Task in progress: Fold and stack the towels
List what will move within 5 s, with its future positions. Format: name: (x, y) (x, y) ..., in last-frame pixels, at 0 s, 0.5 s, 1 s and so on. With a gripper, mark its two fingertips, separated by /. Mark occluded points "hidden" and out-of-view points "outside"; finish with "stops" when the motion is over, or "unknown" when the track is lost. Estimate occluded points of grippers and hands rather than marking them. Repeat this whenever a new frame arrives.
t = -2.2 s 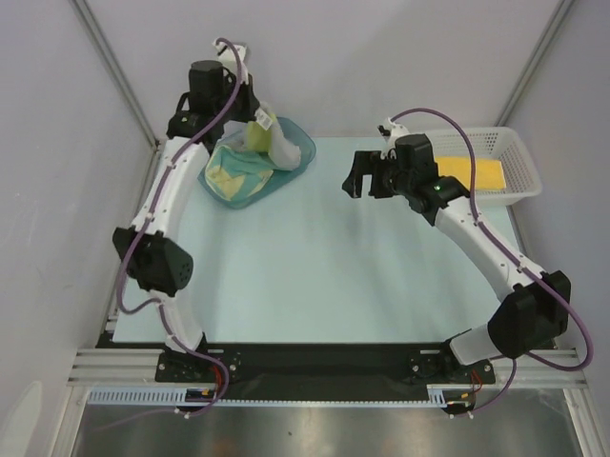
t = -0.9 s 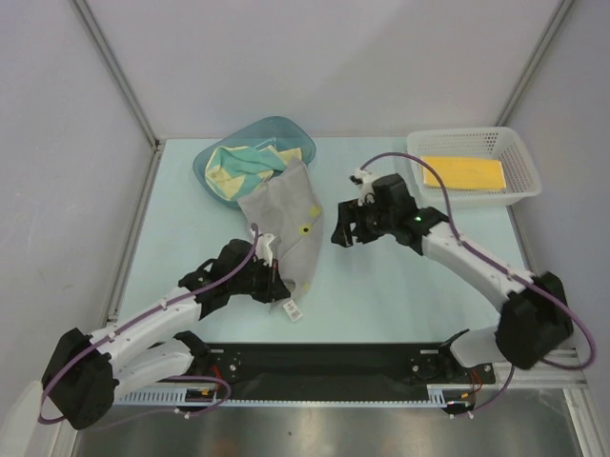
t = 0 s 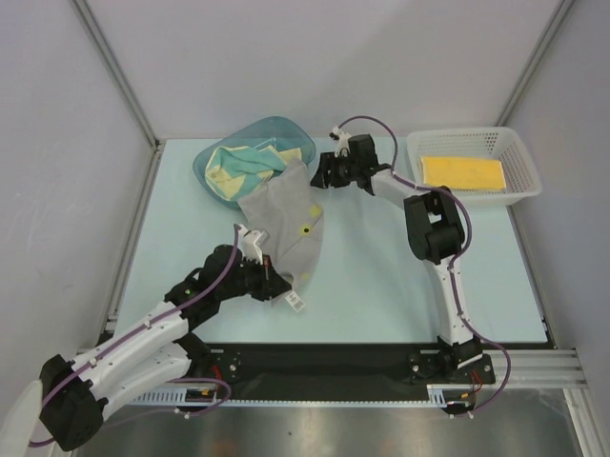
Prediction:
grey and yellow frog towel: (286, 227) (287, 225) (299, 244) (312, 263) (315, 268) (315, 268) (315, 268) (315, 268) (319, 254) (327, 208) (349, 224)
robot's left gripper: (291, 286)/(291, 286) (290, 276)/(290, 276) (293, 290)/(293, 290) (296, 291)/(314, 295) (285, 209)/(302, 209) (293, 207)/(306, 209) (294, 208)/(303, 209) (300, 213)/(300, 213) (300, 196)/(300, 196) (295, 144)/(295, 144) (280, 181)/(280, 181)
robot's right gripper: (311, 184)/(323, 182) (309, 193)/(309, 193) (349, 241)/(349, 241) (366, 235)/(379, 236) (367, 228)/(379, 232) (367, 225)/(376, 227) (362, 224)/(371, 226) (369, 226)/(369, 226) (376, 210)/(376, 210) (390, 143)/(390, 143) (430, 174)/(430, 174)

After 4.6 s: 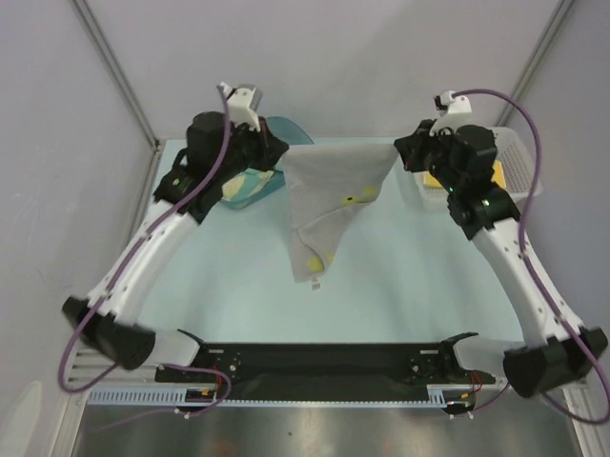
grey and yellow frog towel: (330, 196) (355, 234) (343, 230) (330, 226) (325, 221) (332, 221) (349, 241) (341, 229) (338, 230) (339, 246) (339, 254)
robot's left gripper: (287, 145)/(287, 145) (285, 187)/(285, 187) (283, 155)/(283, 155) (293, 157)/(293, 157) (282, 143)/(282, 143) (278, 166)/(278, 166) (293, 184)/(293, 184) (296, 151)/(296, 151) (301, 145)/(301, 145) (300, 204)/(300, 204) (301, 235)/(301, 235)
robot's right gripper: (398, 141)/(398, 141) (432, 178)/(432, 178) (418, 160)/(418, 160) (379, 148)/(379, 148) (373, 138)/(373, 138) (405, 158)/(405, 158) (433, 171)/(433, 171) (393, 144)/(393, 144) (385, 145)/(385, 145) (386, 197)/(386, 197) (388, 236)/(388, 236)

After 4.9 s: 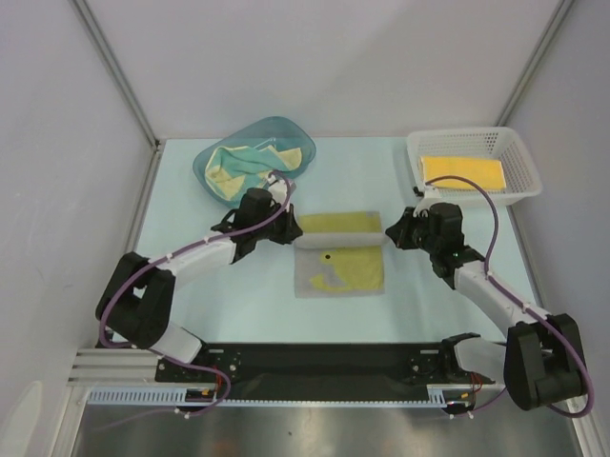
robot's left gripper: (301, 232)/(301, 232) (301, 245)/(301, 245) (296, 267)/(298, 268) (290, 273)/(303, 276) (292, 282)/(304, 283) (296, 282)/(300, 283) (296, 281)/(299, 282) (298, 280)/(299, 280) (298, 282)/(298, 282) (297, 297)/(297, 297) (301, 295)/(301, 295)
robot's right gripper: (388, 230)/(388, 230) (388, 249)/(388, 249) (384, 263)/(385, 263) (386, 267)/(393, 269) (380, 276)/(385, 277) stops

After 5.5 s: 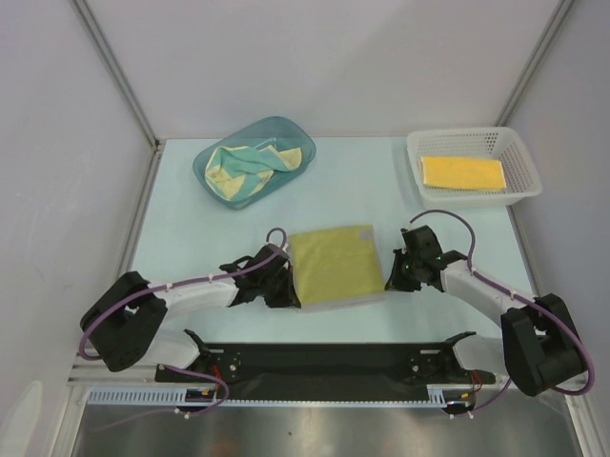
robot's left gripper: (299, 305)/(299, 305) (304, 284)/(304, 284) (298, 309)/(298, 309) (290, 309)/(300, 308) (299, 247)/(306, 247) (291, 242)/(296, 242) (288, 221)/(300, 222) (288, 218)/(298, 223) (284, 226)/(294, 231) stops
robot's right gripper: (387, 287)/(387, 287) (389, 273)/(389, 273) (390, 295)/(390, 295) (389, 289)/(397, 291) (368, 240)/(368, 240) (369, 232)/(369, 232) (362, 217)/(371, 217) (363, 215)/(370, 213) (366, 226)/(373, 224) stops

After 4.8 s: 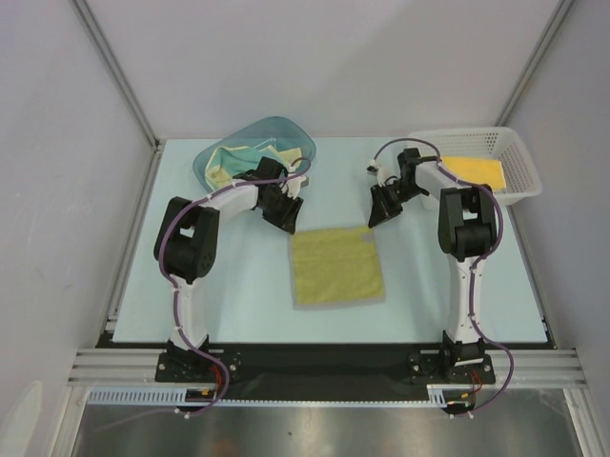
grey and yellow frog towel: (335, 268) (337, 267) (337, 267) (337, 265) (337, 258) (337, 248) (337, 245) (336, 245) (336, 252) (336, 256) (337, 258)
robot's left gripper: (284, 227)/(294, 232) (288, 230)/(296, 235) (288, 230)/(296, 235) (293, 235)/(293, 235) (293, 221)/(293, 221) (293, 212)/(293, 212) (292, 201)/(292, 201) (292, 222)/(292, 222) (291, 230)/(291, 230) (292, 250)/(292, 250) (291, 261)/(291, 261)
robot's right gripper: (370, 226)/(371, 226) (371, 225)/(371, 225) (370, 225)/(370, 225) (370, 225)/(370, 225) (374, 216)/(374, 216) (378, 209)/(378, 209) (381, 201)/(381, 201) (383, 213)/(383, 213) (384, 230)/(384, 230) (386, 243)/(386, 243) (385, 261)/(385, 261)

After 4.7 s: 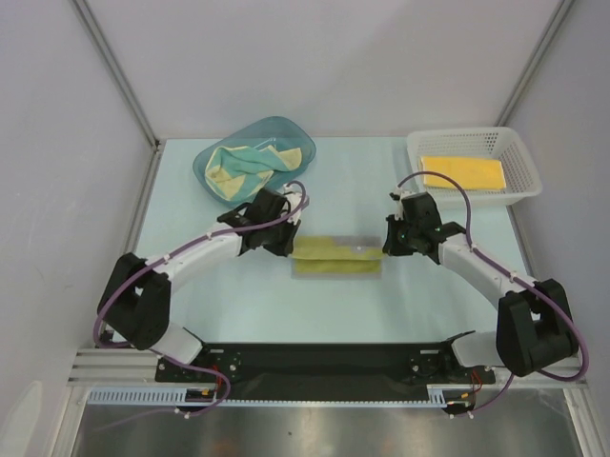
grey and yellow frog towel: (336, 257) (337, 259) (337, 261) (337, 262) (335, 262) (334, 262) (337, 256) (343, 243) (359, 222) (397, 183) (424, 165)
robot's left gripper: (291, 250)/(291, 250) (291, 265)/(291, 265) (289, 263)/(297, 266) (290, 281)/(297, 282) (288, 257)/(300, 258) (285, 260)/(297, 260) (287, 263)/(292, 262) (273, 255)/(286, 254) (259, 232)/(275, 231) (257, 234)/(272, 235) (256, 235)/(271, 235)
robot's right gripper: (386, 249)/(386, 249) (385, 264)/(386, 264) (380, 257)/(384, 258) (380, 271)/(383, 272) (370, 257)/(386, 259) (364, 258)/(379, 259) (370, 265)/(370, 265) (371, 244)/(371, 244) (390, 204)/(390, 204) (426, 164)/(426, 164) (461, 155)/(461, 155)

